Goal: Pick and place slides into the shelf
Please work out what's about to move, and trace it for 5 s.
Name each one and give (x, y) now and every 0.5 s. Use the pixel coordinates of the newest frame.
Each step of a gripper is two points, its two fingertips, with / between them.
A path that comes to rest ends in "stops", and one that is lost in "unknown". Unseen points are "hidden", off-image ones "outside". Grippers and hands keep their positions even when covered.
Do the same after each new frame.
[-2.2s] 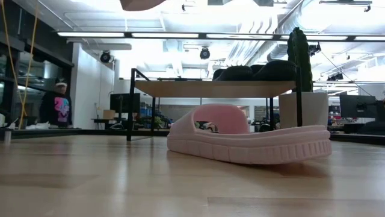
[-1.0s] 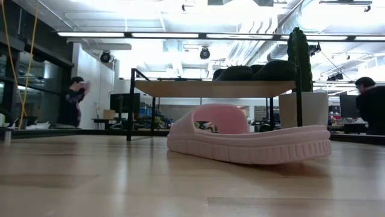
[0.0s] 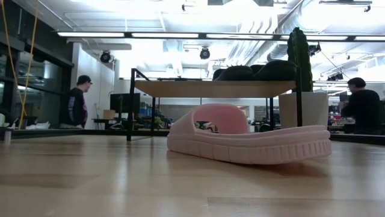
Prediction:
pink slide sandal: hidden hidden (138, 0) (153, 0) (185, 1) (195, 5) (196, 27) (191, 38) (192, 53) (195, 57) (197, 61)
robot's right gripper: outside outside outside outside outside outside (198, 12)/(198, 12) (194, 24)/(194, 24) (195, 40)/(195, 39) (198, 48)/(198, 47) (200, 55)/(200, 55)

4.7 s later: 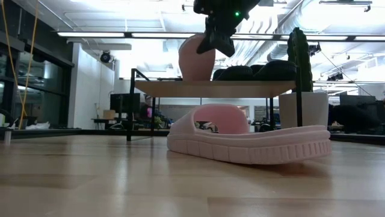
pink slide sandal: (197, 58) (198, 62) (199, 60) (201, 61) (202, 65) (202, 70) (202, 74) stops
robot's right gripper: (199, 50)/(199, 49) (200, 55)/(200, 55) (201, 56)/(201, 55) (204, 57)/(203, 53) (205, 61)/(204, 54) (205, 69)/(205, 64) (207, 70)/(205, 63) (210, 72)/(208, 63) (210, 58)/(204, 49) (218, 23)/(207, 15) (233, 19)/(217, 21)

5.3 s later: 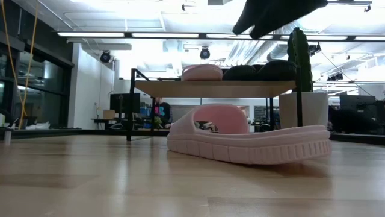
pink slide sandal: (244, 137) (244, 137) (244, 137) (244, 137) (244, 137) (244, 137) (244, 137) (244, 137) (244, 138) (242, 137) (234, 137)
robot's left gripper: outside outside outside (186, 25)/outside (186, 41)/(184, 26) (199, 75)/(202, 74) (214, 82)/(223, 79) (211, 87)/(221, 88) (208, 106)/(218, 114) (206, 99)/(216, 109) (203, 101)/(213, 112)
robot's right gripper: (250, 38)/(234, 33) (280, 59)/(268, 46) (277, 42)/(269, 29) (291, 31)/(282, 18) (289, 29)/(281, 16) (287, 29)/(280, 17) stops

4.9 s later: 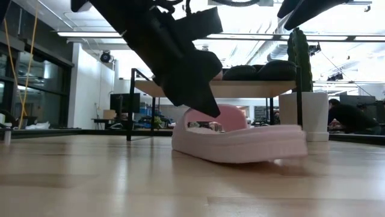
pink slide sandal: (236, 137) (228, 136) (220, 130) (221, 111) (219, 71) (225, 21) hidden hidden hidden hidden hidden
robot's left gripper: (204, 99)/(214, 110) (200, 104)/(210, 115) (203, 106)/(208, 112) (206, 110)/(206, 110) (216, 75)/(216, 75) (220, 29)/(220, 29) outside outside outside outside outside
robot's right gripper: (286, 29)/(279, 17) (286, 29)/(279, 17) (286, 28)/(279, 17) (285, 28)/(278, 16) (283, 25)/(278, 13) (290, 3)/outside outside outside outside outside outside

